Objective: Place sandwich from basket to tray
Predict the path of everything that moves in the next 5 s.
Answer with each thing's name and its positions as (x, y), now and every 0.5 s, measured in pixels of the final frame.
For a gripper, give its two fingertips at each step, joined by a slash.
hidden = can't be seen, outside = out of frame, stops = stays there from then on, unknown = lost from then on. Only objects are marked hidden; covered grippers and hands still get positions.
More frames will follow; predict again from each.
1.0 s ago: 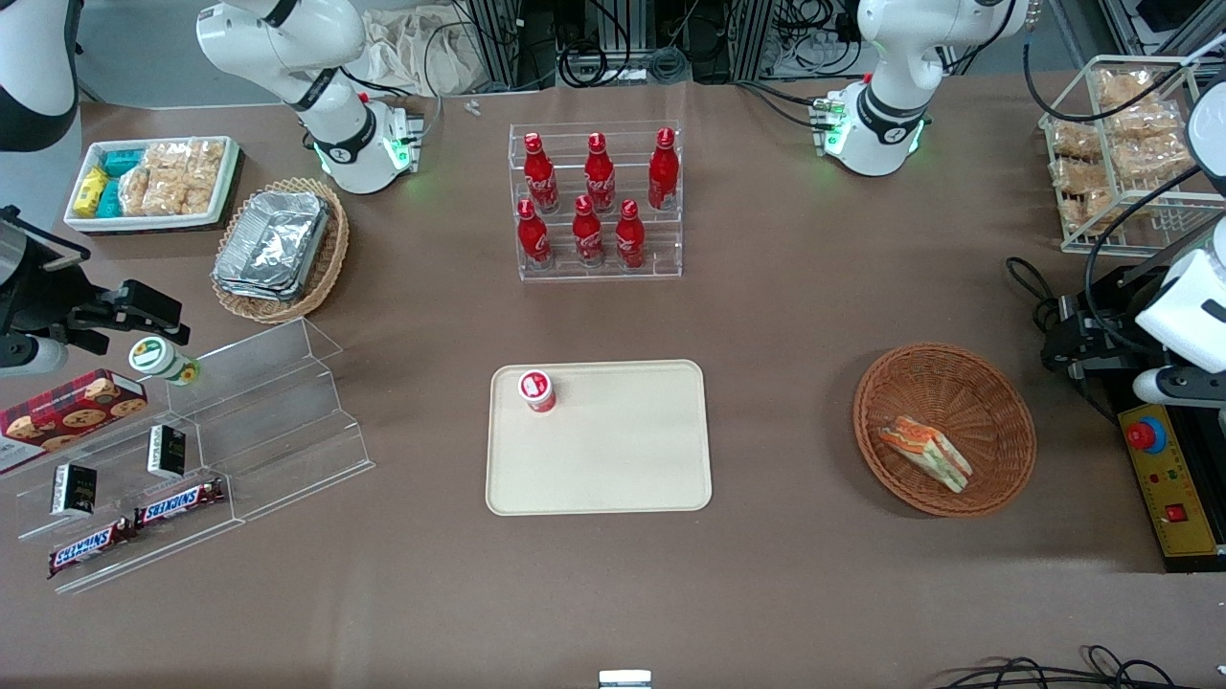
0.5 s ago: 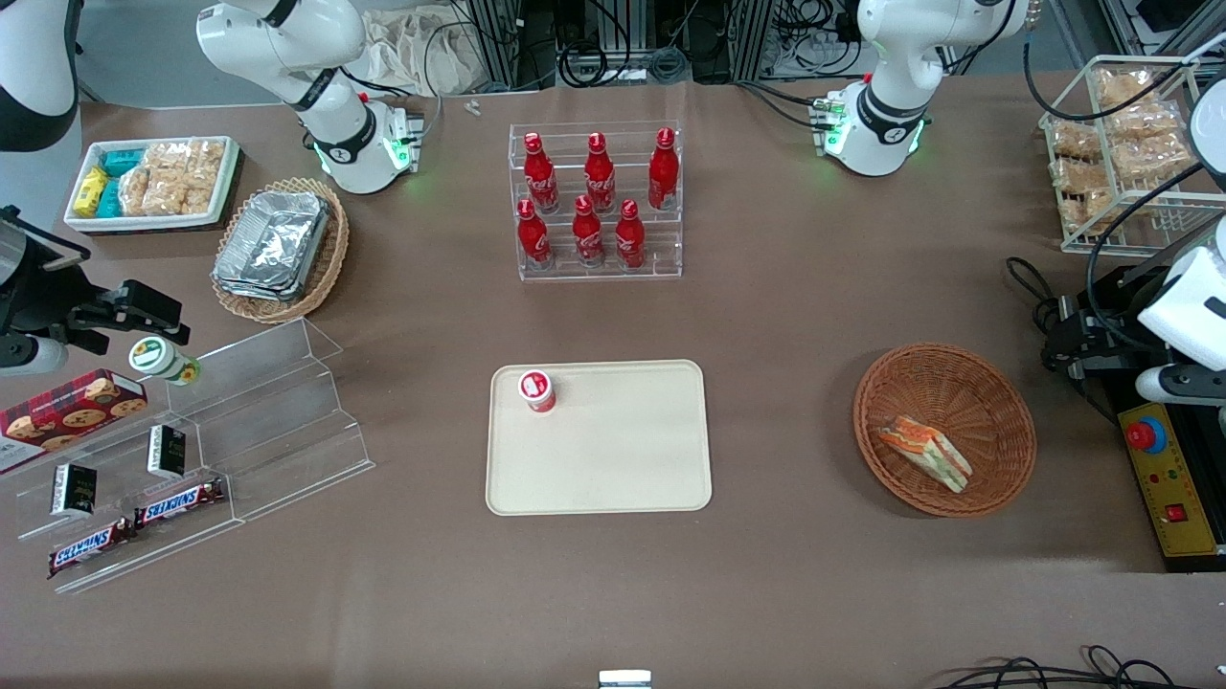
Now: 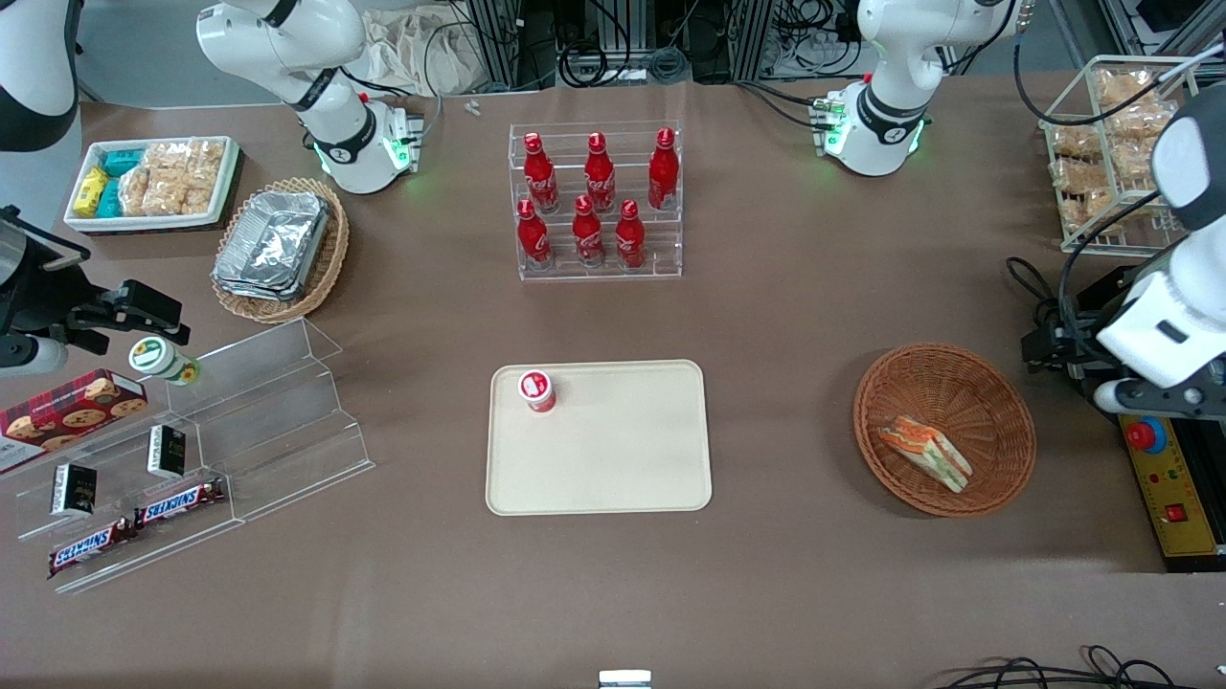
wrapped sandwich: (927, 452) (927, 452) (927, 452) (927, 452) (927, 452) (927, 452) (929, 450) (945, 430) (950, 382) (863, 352) (769, 355)
gripper: (1027, 369)/(1107, 373) (973, 404)/(1040, 396) (941, 437)/(991, 409) (931, 467)/(968, 428) (921, 472)/(953, 432) (913, 469)/(944, 431) (921, 465)/(944, 436) (941, 440)/(949, 431) (966, 386)/(973, 378) (857, 348)/(867, 342) (751, 339)/(763, 337)

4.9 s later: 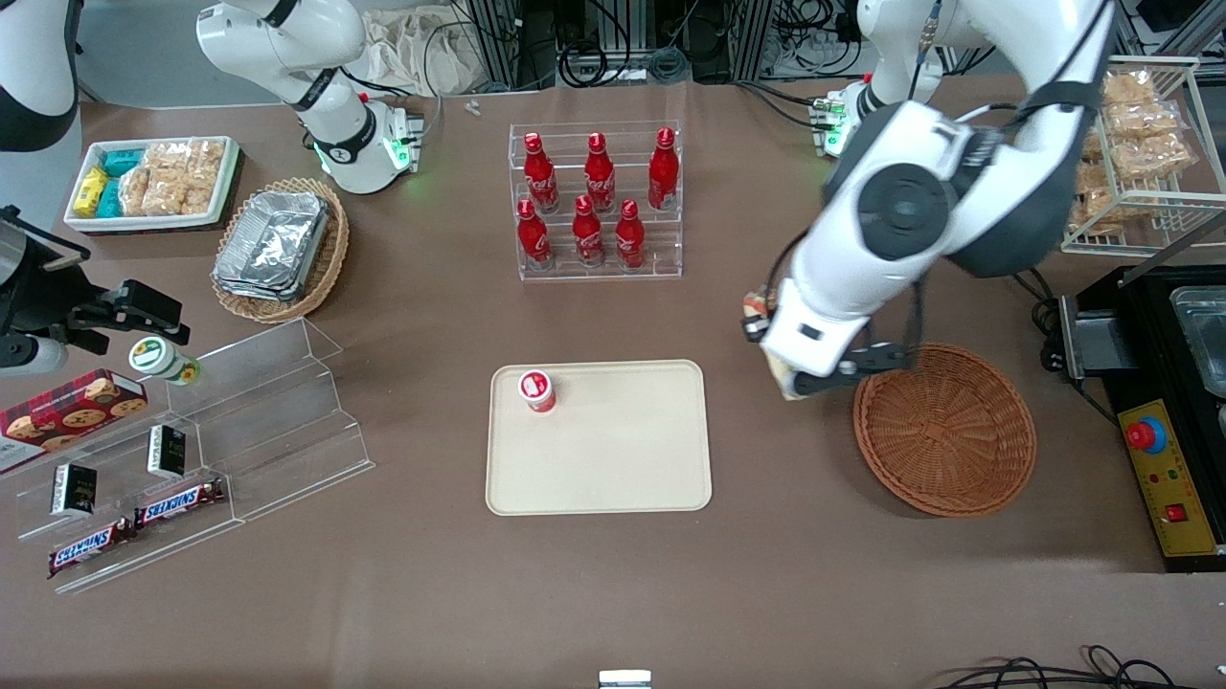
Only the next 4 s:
wrapped sandwich: (782, 346) (723, 386) (693, 408) (670, 425) stops
gripper: (773, 340)/(784, 337) (706, 369)/(716, 368) (682, 415)/(691, 415) (667, 416)/(677, 417) (662, 417)/(705, 420) (745, 389)/(808, 390) (880, 359)/(951, 362) (977, 343)/(1054, 346) (1003, 338)/(1082, 339)

